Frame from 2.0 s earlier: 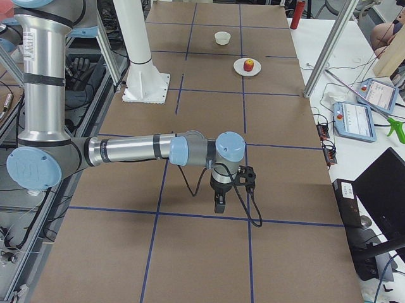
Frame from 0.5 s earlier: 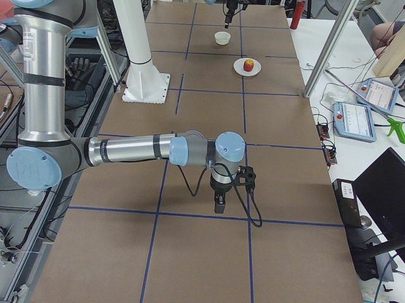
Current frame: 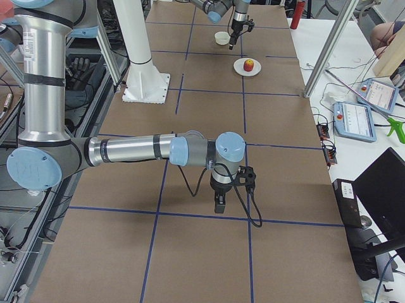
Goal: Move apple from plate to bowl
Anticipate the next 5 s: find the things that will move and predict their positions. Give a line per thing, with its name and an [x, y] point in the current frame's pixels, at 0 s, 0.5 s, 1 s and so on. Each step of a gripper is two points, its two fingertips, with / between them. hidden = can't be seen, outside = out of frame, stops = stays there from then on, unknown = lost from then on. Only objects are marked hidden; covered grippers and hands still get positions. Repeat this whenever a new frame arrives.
red and yellow apple: [249, 65] [249, 65] [249, 65] [249, 65] [249, 65] [249, 65] [250, 61] [246, 49] [236, 35] [226, 29] [225, 30]
robot's left gripper: [232, 47]/[228, 52] [244, 56]/[242, 63] [252, 58]/[251, 66] [251, 61]/[249, 69] [249, 63]/[247, 71] [249, 65]/[247, 72] [249, 65]/[248, 71] [249, 50]/[247, 55] [234, 36]/[231, 40] [226, 32]/[223, 36] [226, 32]/[222, 37]

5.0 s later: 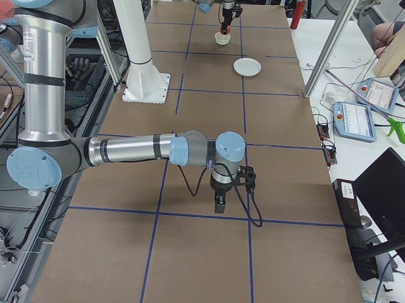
red and yellow apple: [225, 30] [224, 31] [222, 33] [221, 35] stops
robot's left gripper: [226, 33]/[222, 37] [225, 33]/[222, 37] [222, 35]/[219, 39] [221, 37]/[218, 40] [220, 38]/[218, 42] [222, 37]/[218, 42] [222, 35]/[218, 39] [225, 23]/[220, 28] [228, 0]/[224, 6] outside outside

